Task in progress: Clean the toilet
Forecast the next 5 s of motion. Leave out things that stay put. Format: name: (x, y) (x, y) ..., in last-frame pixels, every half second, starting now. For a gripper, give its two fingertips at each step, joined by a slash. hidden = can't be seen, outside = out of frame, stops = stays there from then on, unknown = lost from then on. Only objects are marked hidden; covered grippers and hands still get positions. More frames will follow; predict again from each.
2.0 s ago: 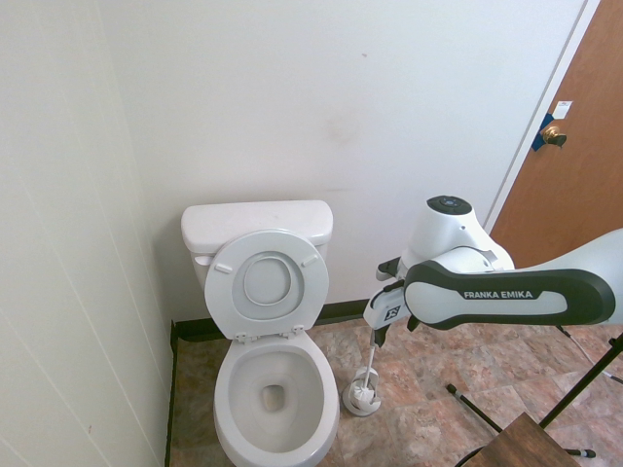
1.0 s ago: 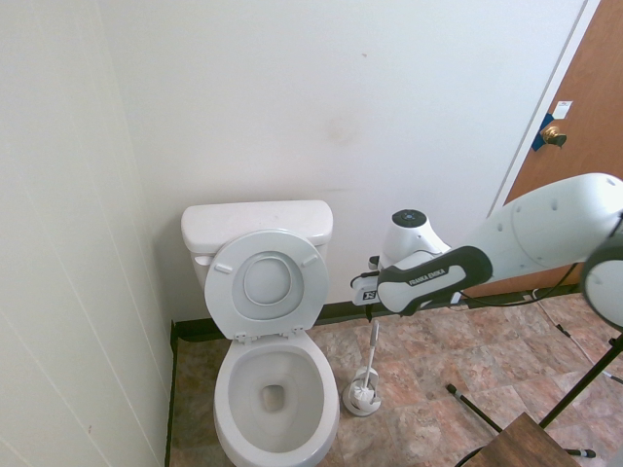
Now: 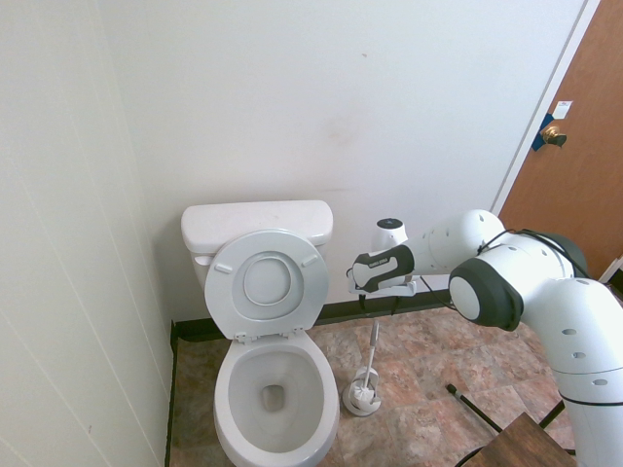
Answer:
white toilet brush: (368, 368) (368, 368) (368, 368) (368, 368) (368, 368) (368, 368) (369, 367) (371, 368) (375, 373) (384, 366) (387, 344)
robot gripper: (363, 309)/(393, 313) (365, 320)/(392, 322) (361, 329)/(388, 332) (363, 332)/(385, 334) (364, 335)/(383, 337) (366, 338)/(380, 338) (370, 338)/(380, 338) (374, 339)/(381, 339) (381, 349)/(387, 349) (391, 338)/(399, 338) (394, 314)/(402, 314)

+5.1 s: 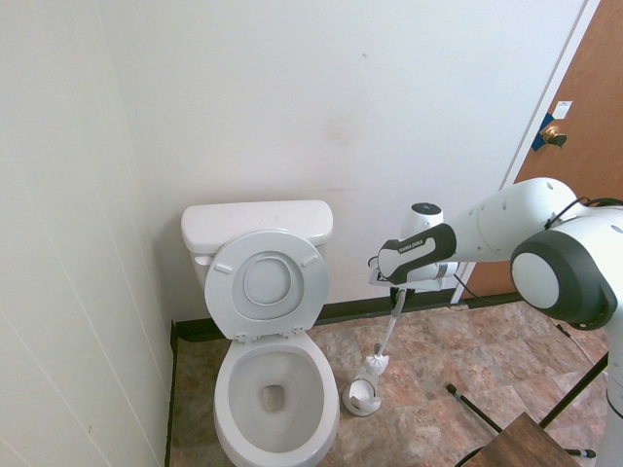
white toilet brush: (387, 337) (379, 321) (345, 314) (307, 335) (286, 349) (279, 361) (271, 362) (265, 370) (255, 377) (249, 386) (252, 399)
robot gripper: (394, 307)/(402, 307) (387, 292)/(396, 292) (354, 287)/(364, 287) (314, 310)/(324, 310) (290, 329)/(299, 329) (280, 342)/(288, 342) (270, 345)/(279, 345) (262, 356)/(271, 356) (251, 364)/(260, 364) (244, 376)/(252, 376) (246, 392)/(255, 392)

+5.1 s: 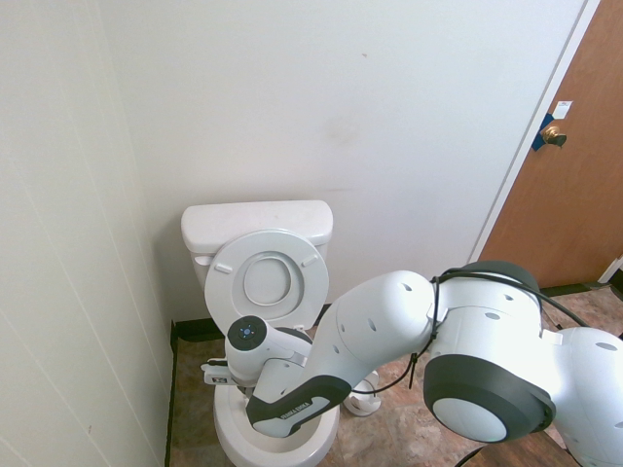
white toilet brush: (252, 401) (271, 403) (291, 393) (290, 382) (275, 373) (264, 371) (260, 371) (272, 358) (305, 337) (343, 322) (370, 316)
robot gripper: (246, 394)/(255, 394) (267, 395)/(275, 395) (290, 383)/(298, 384) (291, 368)/(299, 370) (276, 354)/(284, 357) (264, 351)/(272, 354) (257, 352)/(266, 354) (270, 339)/(279, 341) (305, 317)/(314, 319) (346, 300)/(355, 301) (372, 293)/(381, 294)

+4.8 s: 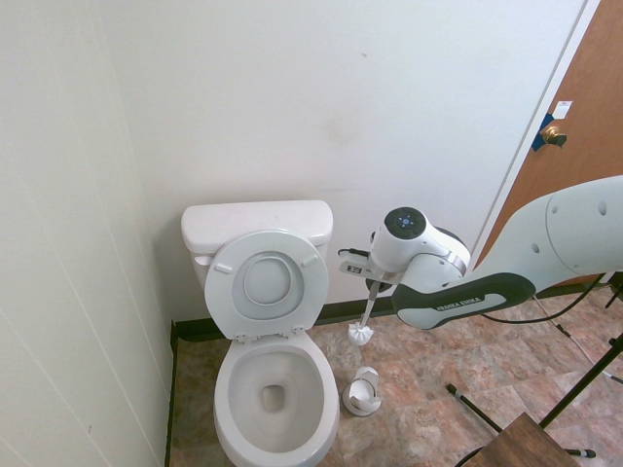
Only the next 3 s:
white toilet brush: (367, 316) (374, 315) (383, 330) (387, 349) (383, 358) (378, 366) (373, 375)
robot gripper: (370, 293)/(379, 294) (376, 293)/(385, 294) (386, 307)/(394, 308) (391, 326)/(400, 327) (386, 333)/(395, 335) (381, 340)/(389, 342) (376, 347)/(384, 349)

